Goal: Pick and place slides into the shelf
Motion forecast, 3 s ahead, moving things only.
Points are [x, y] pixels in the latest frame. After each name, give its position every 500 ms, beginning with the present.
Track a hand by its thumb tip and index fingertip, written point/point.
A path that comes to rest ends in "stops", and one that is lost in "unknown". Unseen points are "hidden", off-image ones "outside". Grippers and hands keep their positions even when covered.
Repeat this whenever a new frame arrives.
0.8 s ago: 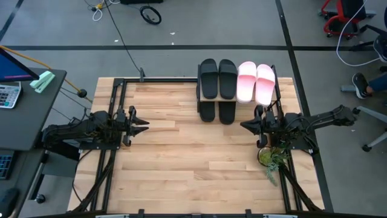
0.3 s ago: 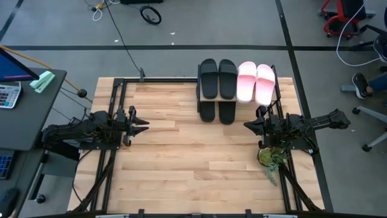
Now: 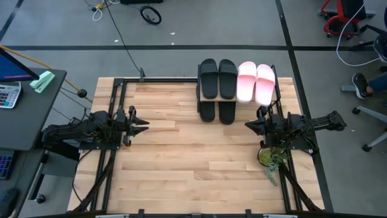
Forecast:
human hand: outside outside outside outside [8, 217]/[15, 206] [1, 216]/[1, 200] [1, 215]/[2, 199]

